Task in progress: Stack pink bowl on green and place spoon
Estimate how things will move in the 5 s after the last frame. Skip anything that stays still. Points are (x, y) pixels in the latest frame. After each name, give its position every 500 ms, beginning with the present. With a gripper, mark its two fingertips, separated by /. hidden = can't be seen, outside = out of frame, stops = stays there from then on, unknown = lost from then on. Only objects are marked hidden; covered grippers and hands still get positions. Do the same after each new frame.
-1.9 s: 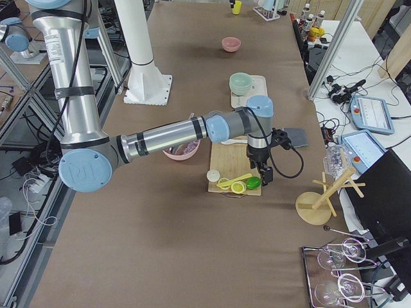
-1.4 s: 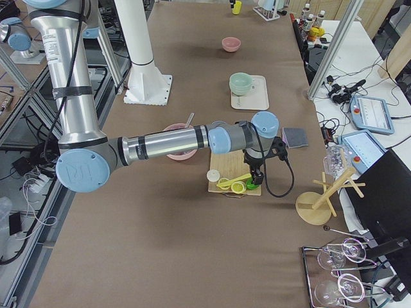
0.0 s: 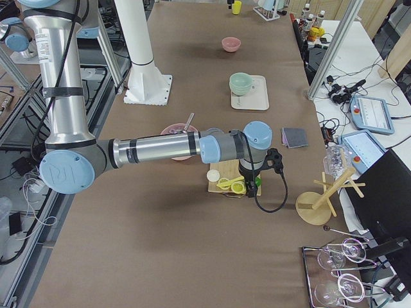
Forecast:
small pink bowl: (231, 44) (231, 44) (231, 44) (231, 44) (231, 45) (232, 45) (242, 50) (243, 57) (244, 64) (242, 71) (241, 77)
white spoon: hidden hidden hidden hidden hidden (233, 141) (233, 141) (233, 141) (233, 140) (234, 138) (236, 129)
left gripper: (230, 9)/(230, 8) (231, 12)/(231, 11) (232, 16)/(232, 14) (232, 24)/(232, 23) (232, 33)/(232, 31) (233, 41)/(233, 40) (241, 46)/(241, 44) (242, 53)/(242, 51) (242, 59)/(242, 57) (241, 64)/(241, 62) (239, 65)/(239, 63)
right gripper: (250, 197)/(253, 194) (249, 189)/(251, 186) (248, 181)/(249, 177) (246, 171)/(247, 168) (244, 162)/(245, 159) (242, 153)/(243, 150) (240, 142)/(241, 139) (237, 144)/(238, 140) (236, 144)/(236, 140) (237, 141)/(237, 138) (239, 134)/(239, 131)

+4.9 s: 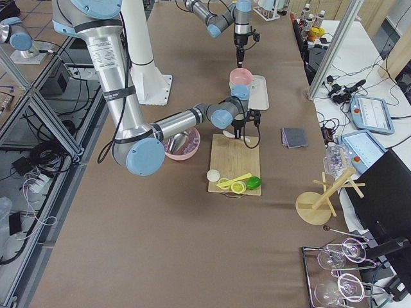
white spoon: (235, 136) (241, 105) (243, 92) (244, 88) (245, 84) hidden hidden hidden (245, 83) stops
left gripper: (240, 69)/(240, 66) (236, 54)/(236, 51) (234, 45)/(234, 43) (233, 39)/(233, 37) (231, 34)/(231, 32) (232, 30)/(232, 28) (231, 25)/(231, 23) (228, 17)/(228, 15) (226, 10)/(226, 8) stops
right gripper: (238, 139)/(238, 137) (244, 114)/(244, 111) (244, 98)/(245, 96) (242, 89)/(243, 87) (239, 79)/(241, 77) (247, 105)/(248, 102) (253, 135)/(254, 132) (251, 168)/(253, 165) (250, 197)/(252, 194) stops

